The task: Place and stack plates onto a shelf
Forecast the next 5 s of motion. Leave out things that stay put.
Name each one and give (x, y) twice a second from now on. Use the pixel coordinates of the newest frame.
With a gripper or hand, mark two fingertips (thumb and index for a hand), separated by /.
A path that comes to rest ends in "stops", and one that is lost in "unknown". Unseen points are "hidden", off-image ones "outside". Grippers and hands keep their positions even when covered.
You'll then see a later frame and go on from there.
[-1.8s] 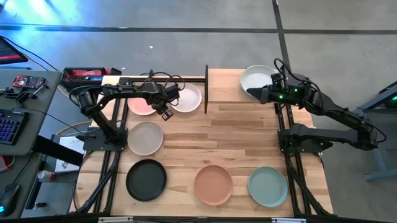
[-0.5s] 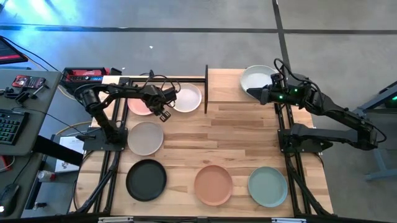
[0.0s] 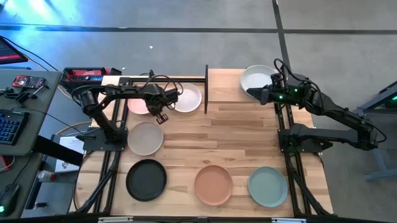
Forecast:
light pink plate: (142, 100) (151, 97) (171, 93) (178, 106) (185, 118) (191, 126) (195, 127) (199, 128) (202, 128) (208, 124) (224, 106)
robot's left gripper: (154, 112)/(154, 112) (155, 109)/(155, 109) (162, 108)/(162, 108) (164, 121)/(164, 121) (169, 131)/(169, 131) (175, 135)/(174, 135) (179, 135)/(178, 135) (181, 134)/(181, 134) (184, 132)/(182, 134) (183, 123)/(181, 126) (181, 117)/(180, 121)
robot's right gripper: (247, 90)/(248, 90) (246, 91)/(248, 90) (235, 95)/(236, 95) (218, 114)/(219, 114) (213, 124)/(214, 124) (215, 124)/(217, 124) (214, 123)/(216, 123) (216, 123)/(216, 123) (217, 124)/(217, 124) (224, 123)/(224, 123) (239, 104)/(239, 104)

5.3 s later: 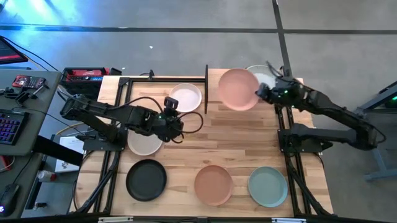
light pink plate: (239, 89) (253, 80) (259, 78) (262, 79) (260, 79) stops
robot's left gripper: (180, 112)/(179, 116) (180, 111)/(180, 115) (180, 111)/(180, 114) (180, 110)/(180, 114) (180, 109)/(180, 113) (180, 109)/(180, 113) (174, 115)/(174, 119) (163, 125)/(164, 129) (156, 139)/(156, 142) (158, 152)/(156, 156) (158, 156)/(157, 160)
robot's right gripper: (256, 92)/(256, 92) (271, 85)/(271, 85) (276, 87)/(276, 87) (279, 85)/(279, 86) (276, 82)/(279, 84) (274, 85)/(277, 87) (259, 87)/(261, 88) (241, 104)/(243, 104) (225, 125)/(227, 125) (217, 138)/(219, 137) (218, 140)/(220, 139)

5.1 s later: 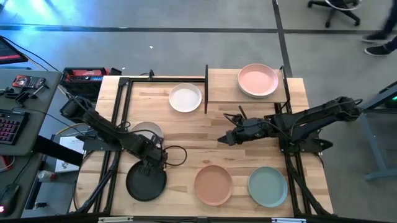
black plate: (146, 180) (146, 180) (146, 179) (147, 178) (149, 177) (150, 175) (156, 168) (166, 162) (175, 156) (177, 154) (180, 152)
robot's left gripper: (158, 157)/(156, 160) (156, 158)/(154, 161) (157, 160)/(156, 163) (157, 161)/(156, 163) (157, 163)/(157, 163) (159, 156)/(159, 156) (163, 148)/(163, 148) (166, 140)/(166, 140) (170, 135)/(170, 135) stops
robot's right gripper: (218, 140)/(220, 140) (218, 140)/(220, 140) (217, 139)/(219, 138) (217, 138)/(219, 138) (217, 138)/(219, 138) (217, 137)/(219, 136) (217, 138)/(219, 136) (217, 136)/(218, 134) (216, 129)/(218, 126) (216, 127)/(217, 124) (212, 125)/(212, 122)

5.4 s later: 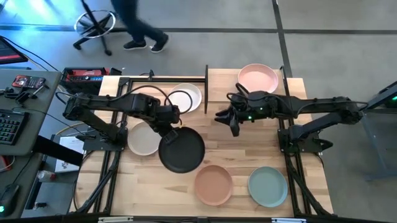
black plate: (182, 150) (182, 144) (184, 141) (192, 139) (195, 138) (198, 139) (204, 140) (218, 130) (231, 97) (244, 77) (252, 73)
robot's left gripper: (169, 132)/(169, 132) (170, 126)/(170, 126) (171, 124)/(171, 124) (179, 122)/(179, 122) (183, 120)/(183, 120) (184, 120)/(185, 121) (187, 122)/(190, 125) (186, 122)/(189, 125) (187, 116)/(188, 119) (184, 101)/(186, 105) (179, 97)/(180, 101)
robot's right gripper: (215, 119)/(216, 116) (209, 125)/(211, 122) (205, 128)/(207, 125) (206, 126)/(208, 123) (207, 126)/(208, 124) (208, 125)/(209, 125) (213, 127)/(213, 127) (226, 119)/(226, 119) (244, 87)/(244, 87) (261, 71)/(261, 71) (269, 77)/(269, 77)

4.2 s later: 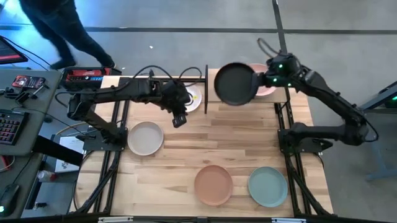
black plate: (236, 84) (249, 72) (254, 74) (256, 76) stops
robot's left gripper: (186, 109)/(187, 114) (182, 98)/(183, 102) (179, 97)/(180, 101) stops
robot's right gripper: (252, 79)/(252, 79) (265, 72)/(265, 72) (270, 79)/(270, 79) (275, 82)/(275, 82) (273, 84)/(273, 84) (270, 82)/(273, 85) (270, 84)/(273, 87) (269, 85)/(272, 88) (268, 84)/(270, 87) (255, 66)/(256, 66) (233, 75)/(235, 71)

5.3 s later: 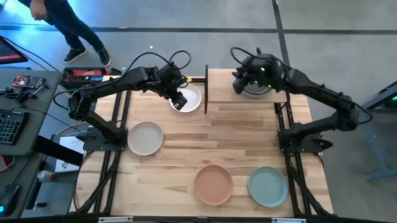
black plate: (256, 79) (257, 79) (257, 79) (261, 78) (264, 77) stops
pale blue-white plate: (255, 82) (256, 82) (256, 82) (260, 81) (263, 80) (265, 79) (265, 79) hidden hidden hidden hidden
passer-by's hand: (47, 17)/(42, 19) (97, 13)/(94, 17) (102, 6)/(99, 9) (129, 7)/(126, 11) (156, 8)/(153, 12) (172, 9)/(169, 13) outside outside outside outside outside
robot's left gripper: (180, 96)/(183, 99) (180, 96)/(183, 99) (180, 96)/(183, 99) (180, 96)/(183, 99) (180, 96)/(183, 99) (176, 104)/(178, 107) (178, 107)/(179, 110) (180, 108)/(181, 112) (180, 110)/(181, 114) (180, 112)/(180, 114) (181, 116)/(181, 116)
robot's right gripper: (232, 73)/(236, 69) (225, 80)/(228, 78) (228, 85)/(232, 83) (236, 84)/(240, 82) (240, 84)/(244, 82) (225, 92)/(227, 89) (235, 93)/(236, 90) (237, 96)/(238, 92) stops

